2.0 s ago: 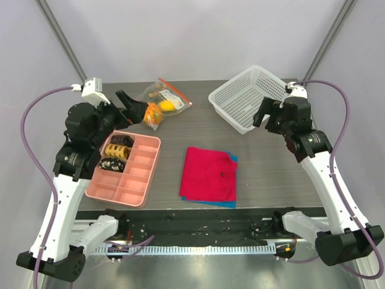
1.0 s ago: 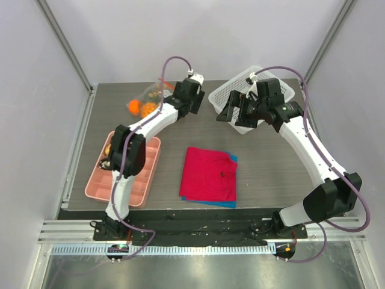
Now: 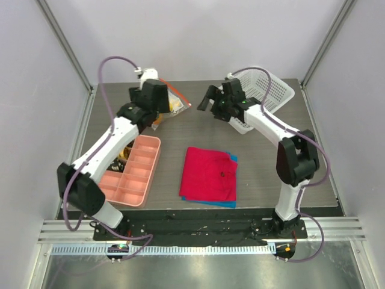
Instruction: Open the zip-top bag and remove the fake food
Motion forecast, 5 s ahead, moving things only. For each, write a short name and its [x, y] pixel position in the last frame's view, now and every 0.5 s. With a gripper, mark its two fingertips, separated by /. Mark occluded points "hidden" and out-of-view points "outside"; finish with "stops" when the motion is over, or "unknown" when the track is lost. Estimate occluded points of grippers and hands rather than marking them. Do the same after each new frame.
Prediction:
clear zip-top bag: [159, 104] [159, 104] [157, 103] [157, 103] [168, 104] [169, 106] [170, 106] [169, 103] [174, 106] [172, 115] [174, 122]
fake longan bunch: hidden [156, 93] [155, 93] [156, 93] [167, 93] [167, 95] [167, 95] [163, 93] [161, 108] [157, 121] [158, 128]
fake yellow mango: [167, 105] [167, 105] [166, 104] [166, 103] [179, 101] [178, 103] [180, 102] [176, 97] [174, 101] [175, 113] [173, 117]
fake pineapple: [151, 111] [151, 111] [151, 111] [152, 111] [166, 110] [168, 113] [170, 113] [171, 111] [185, 112] [186, 120] [187, 127]
fake orange: hidden [135, 107] [134, 107] [136, 107] [153, 108] [152, 112] [152, 113] [154, 115] [175, 127] [176, 133] [179, 143]
robot's left gripper: [142, 106]/[162, 104] [121, 128]/[142, 124] [117, 139]/[139, 136] [121, 135]/[143, 131] [139, 132]/[159, 127] [139, 134]/[159, 128] [136, 135]/[156, 130] [131, 124]/[151, 117] [141, 112]/[157, 106] [150, 94]/[160, 91] [160, 101]/[164, 99]
robot's right gripper: [198, 109]/[214, 117] [174, 109]/[190, 115] [173, 110]/[179, 112] [175, 103]/[175, 103] [184, 98]/[184, 98] [181, 98]/[192, 107] [184, 93]/[191, 99] [182, 89]/[182, 89] [174, 89]/[174, 89] [171, 107]/[171, 107] [171, 108]/[171, 108]

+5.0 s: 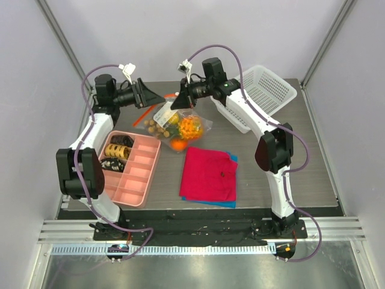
clear zip-top bag: [174, 122] [171, 122] [170, 121] [170, 121] [170, 121] [169, 121] [169, 121] [169, 121] [169, 119] [174, 111] [178, 102]
fake longan bunch: [158, 128] [157, 130] [160, 132] [160, 132] [160, 132] [159, 132] [159, 132] [159, 132] [160, 131] [170, 122] [169, 114]
fake yellow mango: [173, 117] [169, 113] [168, 113] [167, 112] [166, 113] [165, 114] [165, 114] [165, 114] [164, 112] [170, 104] [172, 97]
fake pineapple: [187, 128] [185, 124] [184, 121] [184, 121] [183, 121] [183, 121] [183, 121] [183, 121] [182, 118] [184, 110] [188, 101]
fake orange: [179, 143] [177, 139] [175, 139] [175, 139] [175, 139] [176, 139] [176, 139] [176, 139] [176, 138] [177, 132] [181, 120]
robot's left gripper: [160, 100]/[164, 98] [165, 101]/[165, 101] [164, 100]/[164, 100] [164, 100]/[164, 100] [162, 95]/[166, 93] [163, 90]/[167, 89] [164, 88]/[166, 87] [167, 89]/[168, 89] [167, 91]/[168, 91] [160, 115]/[161, 115] [155, 142]/[162, 140]
robot's right gripper: [171, 108]/[171, 108] [172, 108]/[172, 108] [176, 101]/[183, 99] [173, 93]/[174, 92] [170, 95]/[170, 95] [170, 94]/[170, 94] [169, 95]/[169, 95] [169, 94]/[169, 94] [169, 91]/[169, 91] [180, 75]/[180, 75] [176, 78]/[176, 78]

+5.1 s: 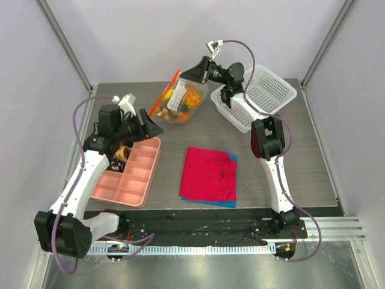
clear zip-top bag: [179, 99] [182, 103] [178, 110] [181, 109] [182, 108] [182, 108] [182, 109] [176, 107] [166, 104] [171, 108] [171, 111]
fake longan bunch: [167, 112] [167, 109] [162, 118] [167, 119] [167, 118] [167, 117] [167, 115] [164, 105] [163, 96] [174, 97] [174, 101]
fake yellow mango: [172, 95] [179, 101] [175, 109] [178, 107] [178, 108] [177, 108] [178, 107] [177, 103] [175, 103] [180, 111] [180, 114]
fake pineapple: [189, 99] [194, 109] [190, 117] [195, 112] [194, 112] [194, 113] [193, 115] [181, 118] [164, 118] [164, 120] [163, 122]
fake orange: [182, 116] [187, 120] [182, 131] [188, 125] [187, 125] [186, 125] [185, 125] [170, 120] [152, 114] [160, 123] [159, 123]
robot's left gripper: [152, 132]/[162, 130] [155, 100]/[159, 100] [146, 96]/[155, 89] [149, 96]/[155, 87] [152, 114]/[154, 101] [156, 114]/[156, 103] [159, 108]/[159, 104] [158, 84]/[158, 84] [168, 85]/[168, 85] [172, 93]/[172, 93] [170, 93]/[170, 93]
robot's right gripper: [179, 76]/[179, 76] [179, 82]/[179, 82] [179, 89]/[179, 89] [178, 87]/[178, 87] [178, 87]/[178, 87] [178, 86]/[178, 86] [177, 88]/[177, 88] [179, 86]/[185, 86] [188, 94]/[196, 93] [180, 93]/[185, 90] [177, 104]/[183, 102]

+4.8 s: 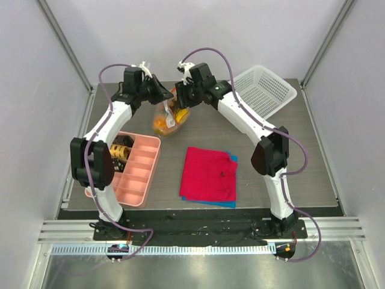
clear zip-top bag: [171, 111] [171, 111] [171, 113] [171, 112] [171, 109] [180, 110] [173, 105] [172, 105] [174, 105] [175, 106] [176, 108]
fake longan bunch: [175, 102] [172, 100] [172, 101] [173, 98] [172, 91] [171, 71] [194, 57] [242, 71] [247, 107] stops
fake yellow mango: [181, 114] [179, 113] [182, 116] [179, 116] [179, 111] [191, 111] [178, 104] [178, 104] [180, 104] [181, 105] [185, 108]
fake pineapple: [164, 122] [163, 122] [162, 123] [163, 123] [168, 120] [183, 123] [168, 116] [168, 116] stops
fake orange: [159, 123] [158, 123] [158, 122] [157, 114] [163, 123] [183, 128] [165, 122] stops
robot's left gripper: [172, 95]/[172, 95] [169, 92]/[169, 92] [170, 91]/[170, 91] [170, 91]/[170, 91] [164, 91]/[164, 91] [164, 91]/[164, 91] [164, 91]/[164, 91] [165, 91]/[165, 91] [165, 90]/[165, 90] [167, 91]/[167, 91] [170, 92]/[170, 92]
robot's right gripper: [178, 105]/[185, 102] [172, 103]/[182, 102] [169, 111]/[179, 111] [175, 111]/[175, 111] [178, 95]/[178, 95] [175, 80]/[175, 80] [203, 63]/[203, 63] [244, 87]/[244, 87] [243, 104]/[259, 109] [192, 83]/[206, 81] [178, 97]/[185, 95]

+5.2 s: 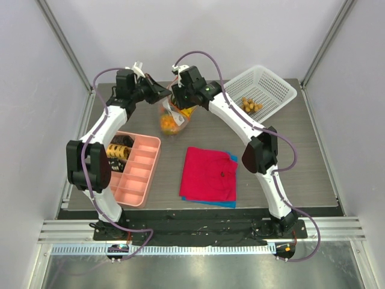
clear zip-top bag: [177, 110] [177, 114] [176, 119] [174, 120] [172, 119] [174, 115] [175, 114] [174, 114] [172, 114] stops
fake yellow mango: [187, 110] [187, 116] [187, 121] hidden hidden [196, 89] [230, 92] [257, 106] [261, 103] stops
fake pineapple: [170, 119] [170, 120] [168, 121] [166, 121] [165, 120] [163, 120] stops
fake orange: [167, 122] [167, 121] [167, 119] [166, 117] [165, 115] [163, 114] [162, 114] stops
robot's left gripper: [171, 92]/[171, 92] [176, 95]/[176, 95] [180, 104]/[180, 104] [186, 106]/[186, 106] [186, 105]/[186, 105] [183, 103]/[183, 103] [183, 104]/[183, 104] [182, 102]/[182, 102] [182, 102]/[182, 102] [181, 98]/[181, 98] [184, 99]/[184, 99]
robot's right gripper: [178, 106]/[186, 103] [179, 113]/[192, 108] [183, 127]/[197, 123] [181, 126]/[193, 123] [184, 125]/[194, 122] [190, 109]/[201, 107] [241, 89]/[252, 91] [247, 100]/[265, 106] [194, 100]/[201, 102] [183, 113]/[187, 115] [177, 108]/[180, 110]

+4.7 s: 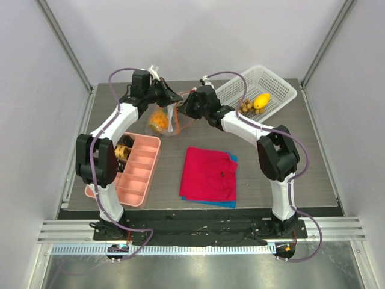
clear zip-top bag: [171, 114] [170, 116] [173, 117] [173, 117] [172, 116] [169, 115] [167, 115] [170, 117] [182, 109] [184, 97] [187, 93]
fake pineapple: [159, 120] [162, 122] [163, 125] [162, 125] [161, 126] [160, 126] [160, 127] [171, 125] [182, 109] [183, 96] [174, 91]
fake orange: [159, 114] [161, 111] [154, 110] [152, 111] [149, 112] [146, 113] [145, 116] [158, 122] [173, 114] [185, 103] [191, 95]
robot's left gripper: [182, 98]/[182, 98] [184, 99]/[184, 99] [186, 100]/[186, 100] [186, 101]/[186, 101] [186, 102]/[186, 102] [185, 100]/[185, 100] [183, 101]/[183, 101] [163, 93]/[163, 93] [166, 93]/[166, 93] [169, 97]/[169, 97] [174, 103]/[174, 103]
robot's right gripper: [180, 110]/[184, 111] [176, 112]/[181, 116] [170, 110]/[181, 117] [168, 111]/[176, 115] [167, 114]/[177, 118] [160, 108]/[167, 110] [159, 110]/[159, 110] [172, 109]/[172, 109] [178, 90]/[178, 90] [188, 86]/[188, 86] [170, 76]/[170, 76]

